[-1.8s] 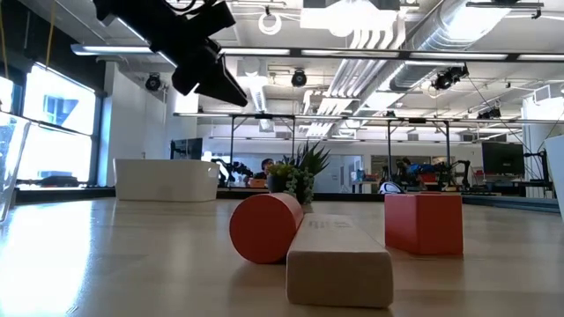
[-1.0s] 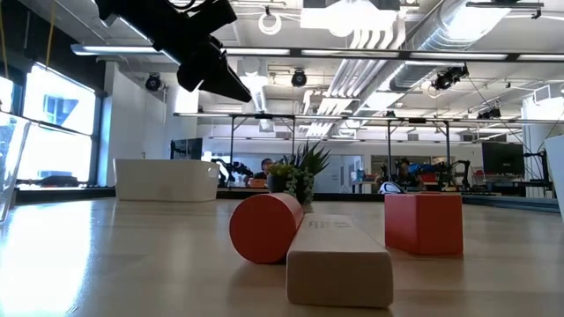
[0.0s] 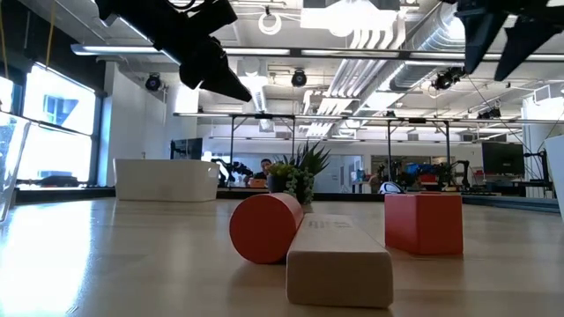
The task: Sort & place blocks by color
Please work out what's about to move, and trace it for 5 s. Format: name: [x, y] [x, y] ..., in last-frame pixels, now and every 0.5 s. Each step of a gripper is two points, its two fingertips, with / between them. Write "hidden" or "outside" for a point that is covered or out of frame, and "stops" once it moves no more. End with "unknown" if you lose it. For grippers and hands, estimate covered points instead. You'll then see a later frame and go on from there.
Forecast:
small red cube: [429, 202] [429, 202] [429, 202] [429, 202] [429, 202] [430, 198] [431, 194] [369, 136] [310, 64] [289, 23] [288, 13]
robot's left gripper: [249, 94]/[251, 99] [249, 94]/[251, 99] [249, 94]/[251, 99] [248, 95]/[250, 100] [248, 95]/[250, 100] [248, 95]/[250, 100] [249, 96]/[251, 99] [253, 94]/[253, 97] [267, 68]/[267, 73] [278, 31]/[278, 34] [281, 28]/[279, 30]
robot's right gripper: [471, 76]/[498, 81] [429, 102]/[454, 105] [411, 134]/[434, 135] [418, 166]/[432, 164] [427, 190]/[430, 185] [430, 206]/[432, 200] [434, 202]/[437, 200] [368, 141]/[375, 147] [302, 56]/[308, 69] [284, 11]/[287, 27] [284, 5]/[288, 21]

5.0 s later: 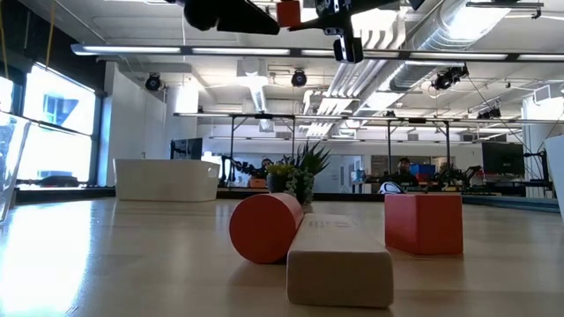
small red cube: [288, 13] [287, 16] [288, 17] [288, 18] [278, 21] [253, 26] [228, 32] [158, 49] [29, 40] hidden hidden
robot's left gripper: [281, 28]/[279, 30] [281, 29]/[281, 28] [288, 15]/[289, 12] [288, 14]/[289, 12] [286, 18]/[286, 17] [283, 21]/[283, 20] [243, 31]/[240, 30] [169, 46]/[160, 40] [29, 37]/[6, 15] outside outside
robot's right gripper: [284, 5]/[288, 21] [283, 7]/[287, 23] [282, 9]/[286, 24] [282, 10]/[286, 25] [281, 11]/[286, 30] [277, 3]/[286, 36] outside/[291, 35] [285, 6]/[297, 45] [288, 12]/[297, 49] [295, 10]/[301, 47] [310, 3]/[313, 44]

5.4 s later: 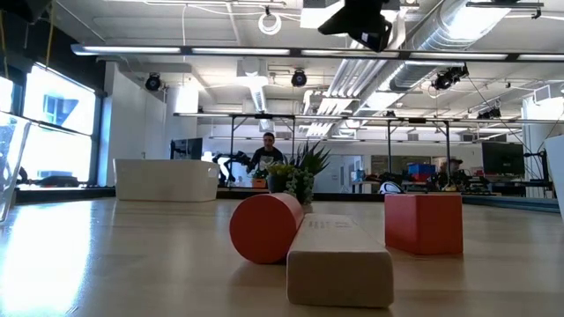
red hexagonal block: [423, 224] [423, 224] [423, 224] [427, 222] [431, 220] [421, 205] [360, 136] [299, 68] [263, 30] [249, 13] [240, 1]
robot's left gripper: outside [27, 12]/outside [147, 22]/outside [181, 37]/[188, 10] [185, 39]/[192, 13] [188, 37]/[194, 12] [213, 13]/outside [225, 1]/outside [230, 3]/outside [232, 4]/outside outside
robot's right gripper: outside/[321, 29] [382, 24]/[354, 64] [410, 121]/[369, 140] [464, 179]/[397, 188] [445, 226]/[396, 223] [456, 221]/[432, 226] [382, 163]/[375, 172] [289, 62]/[292, 79] [255, 1]/[260, 21] outside/[249, 14] outside

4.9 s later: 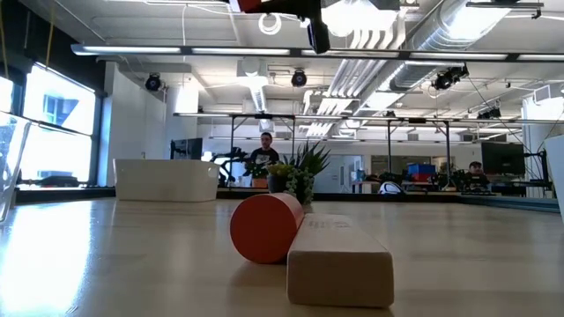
red hexagonal block: [242, 1] [232, 2] [222, 3] [145, 4] hidden hidden hidden hidden hidden hidden hidden
red cylinder: [266, 228] [266, 228] [266, 228] [266, 228] [266, 228] [266, 228] [266, 228] [266, 228] [266, 228] [260, 228] [245, 227]
robot's left gripper: [241, 2]/outside [250, 5]/[253, 1] [247, 6]/[248, 2] [175, 17]/[170, 5] outside outside outside outside outside outside outside
robot's right gripper: outside/[244, 1] outside outside/[247, 11] outside/[248, 17] outside/[251, 18] outside outside/[283, 26] [357, 91]/[291, 109] [373, 193]/[300, 187] [348, 211]/[289, 202] [373, 226]/[301, 217]

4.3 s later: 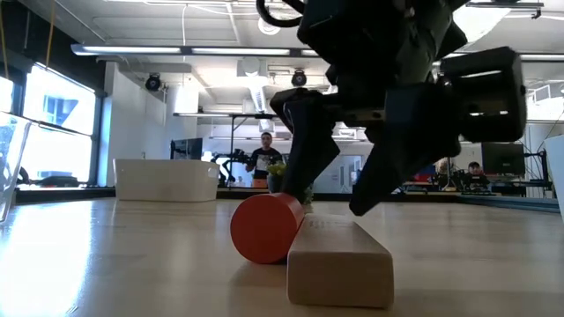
long plain wooden block: [338, 262] [342, 264] [345, 266] [347, 267] [347, 267] [348, 268] [348, 268] [349, 269] [330, 275] [323, 276] [337, 273]
red cylinder: [266, 228] [251, 227] [235, 227] [238, 227] [252, 227] [267, 228] [272, 228] [273, 228] [266, 228] [269, 228] [294, 229]
robot's right gripper: [353, 211]/[290, 199] [366, 227]/[298, 217] [383, 251]/[310, 238] [394, 256]/[322, 242] [379, 221]/[305, 206] [360, 190]/[285, 172] [376, 239]/[297, 217] [382, 248]/[322, 234] [397, 256]/[350, 245] [405, 262]/[367, 252] [419, 255]/[379, 247]

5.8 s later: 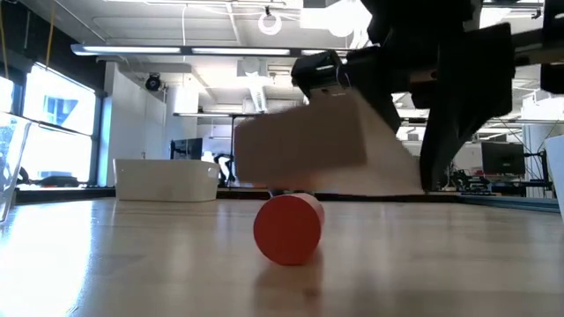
long plain wooden block: [324, 147] [291, 130] [258, 113] [234, 97] [227, 85] [231, 85] [235, 87] [234, 82] [225, 63] [223, 54] [223, 47]
red cylinder: [289, 229] [292, 229] [296, 229] [306, 229] [327, 230] [336, 230] [322, 230] [329, 230] [338, 231] [333, 231] [326, 231]
robot's left gripper: outside outside outside [110, 81]/[123, 64] [185, 67]/[200, 47] [202, 76]/[214, 58] [207, 81]/[217, 65] [207, 84]/[217, 67] [207, 81]/[216, 63] [210, 65]/[217, 44] [219, 54]/[221, 43]
robot's right gripper: [417, 186]/[380, 184] [323, 106]/[305, 108] [280, 105]/[276, 106] [286, 118]/[283, 114] [268, 98]/[269, 95] [266, 80]/[268, 77] [271, 88]/[273, 85] [271, 89]/[274, 86] [259, 71]/[264, 70] [253, 61]/[258, 60] [251, 57]/[257, 57]

